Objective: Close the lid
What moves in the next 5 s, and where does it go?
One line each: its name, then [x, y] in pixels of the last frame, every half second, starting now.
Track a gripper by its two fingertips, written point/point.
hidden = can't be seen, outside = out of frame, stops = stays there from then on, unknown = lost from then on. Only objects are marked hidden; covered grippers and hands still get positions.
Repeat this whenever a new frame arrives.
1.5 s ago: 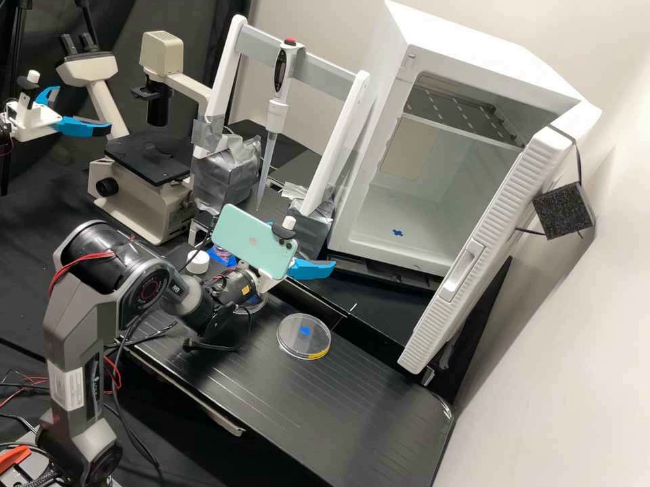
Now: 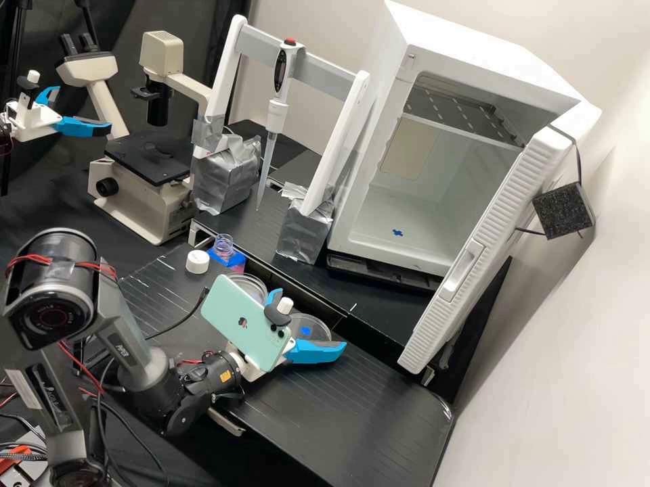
robot's right gripper: [335, 349]/[280, 298] [333, 351]/[277, 301] [328, 346]/[286, 308] [329, 347]/[287, 308] [330, 347]/[289, 308] [334, 354]/[280, 304] [337, 356]/[283, 304] [322, 353]/[265, 304] [324, 359]/[268, 310] [323, 354]/[281, 316] [325, 352]/[282, 315]

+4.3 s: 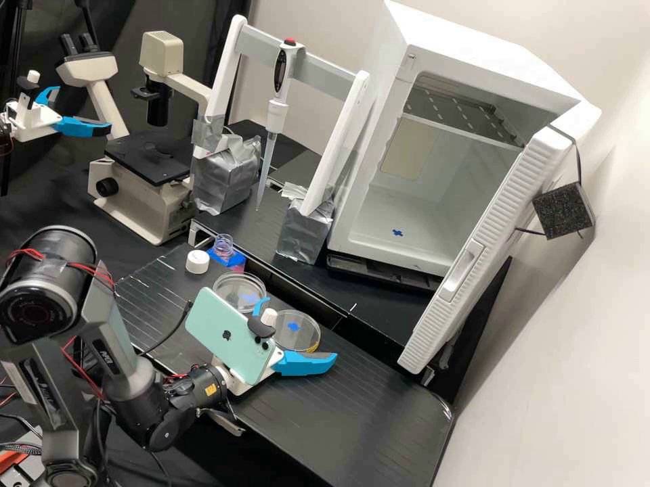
clear petri dish lid with blue tape: [294, 332] [294, 332] [294, 332] [296, 332] [296, 313] [256, 271] [236, 272] [234, 284] [240, 288] [245, 290] [248, 292]
robot's right gripper: [325, 362]/[270, 312] [324, 353]/[282, 315] [324, 351]/[281, 313] [324, 351]/[281, 313] [327, 342]/[287, 297] [283, 276]/[231, 248] [263, 272]/[208, 255] [267, 287]/[214, 271] [271, 291]/[219, 273] [284, 301]/[217, 274] [289, 305]/[222, 274]

